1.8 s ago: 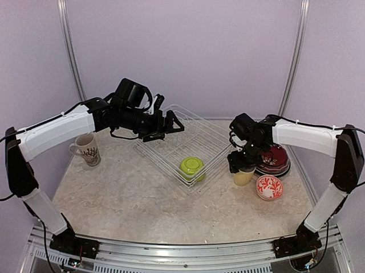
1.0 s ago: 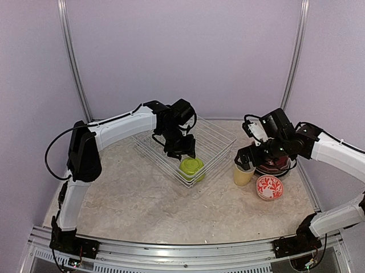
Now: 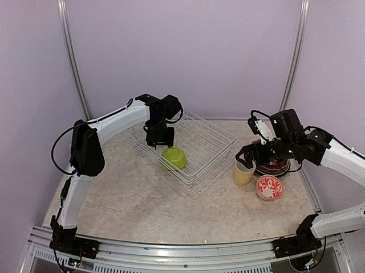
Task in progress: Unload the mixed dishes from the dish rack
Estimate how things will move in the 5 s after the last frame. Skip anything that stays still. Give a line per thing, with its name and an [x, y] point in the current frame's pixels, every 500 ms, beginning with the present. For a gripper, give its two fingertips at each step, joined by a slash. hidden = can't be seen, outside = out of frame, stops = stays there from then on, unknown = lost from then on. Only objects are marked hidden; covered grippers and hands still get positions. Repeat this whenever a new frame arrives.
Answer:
lime green bowl: [174, 158] [174, 158] [174, 158] [179, 157] [181, 155] [182, 154] [182, 154] [182, 154] [181, 155] [180, 153] [181, 152]
robot's left gripper: [157, 147]/[170, 148] [170, 147]/[193, 151] [169, 153]/[188, 165] [167, 153]/[183, 169] [168, 150]/[188, 163] [153, 137]/[177, 140] [132, 117]/[155, 115] [124, 118]/[145, 118] [119, 119]/[141, 121] [122, 122]/[144, 124] [122, 125]/[145, 127]
robot's right gripper: [236, 157]/[256, 151] [236, 158]/[255, 152] [234, 160]/[253, 154] [232, 160]/[251, 154] [229, 156]/[248, 151] [204, 137]/[225, 135] [183, 136]/[204, 144] [181, 150]/[199, 161] [177, 149]/[193, 163] [179, 149]/[190, 160] [182, 146]/[191, 154]

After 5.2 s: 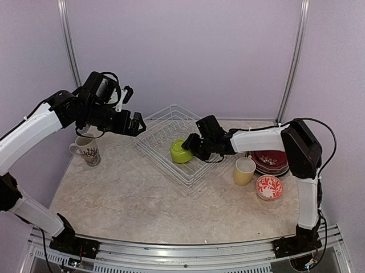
lime green bowl: [182, 151] [183, 141] [187, 130] [188, 120] [183, 113] [182, 111] [180, 114] [178, 125] [172, 137] hidden hidden
robot's left gripper: [122, 125]/[145, 128] [122, 125]/[143, 125] [136, 131]/[150, 117] [151, 127]/[156, 108] [172, 117]/[168, 101] [179, 111]/[176, 105] [178, 103]/[177, 102] [180, 109]/[180, 109] [183, 158]/[183, 158] [180, 191]/[180, 192] [184, 191]/[184, 192]
robot's right gripper: [183, 146]/[193, 153] [184, 138]/[195, 140] [189, 131]/[200, 127] [194, 118]/[200, 119] [195, 109]/[195, 114] [195, 108]/[194, 114] [195, 110]/[194, 118] [202, 120]/[213, 125] [209, 129]/[225, 131] [200, 140]/[214, 135] [191, 171]/[202, 162]

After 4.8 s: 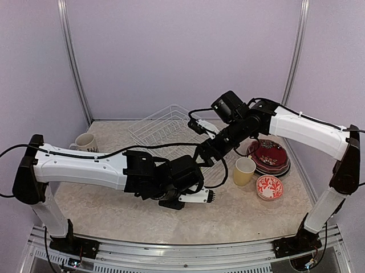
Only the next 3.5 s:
lime green bowl: hidden hidden [192, 167] [231, 163] [275, 175] [271, 180] [271, 185] [271, 185]
robot's left gripper: [183, 191]/[183, 192] [185, 191]/[185, 192] [187, 182]/[185, 201] [160, 128]/[172, 160] [120, 88]/[137, 105] [119, 103]/[136, 118] [105, 99]/[123, 107] [90, 89]/[107, 91]
robot's right gripper: [192, 165]/[205, 156] [190, 173]/[196, 167] [197, 164]/[198, 163] [248, 151]/[249, 150] [286, 177]/[288, 177] [280, 183]/[282, 184] [279, 173]/[295, 180] [295, 120]/[314, 126]

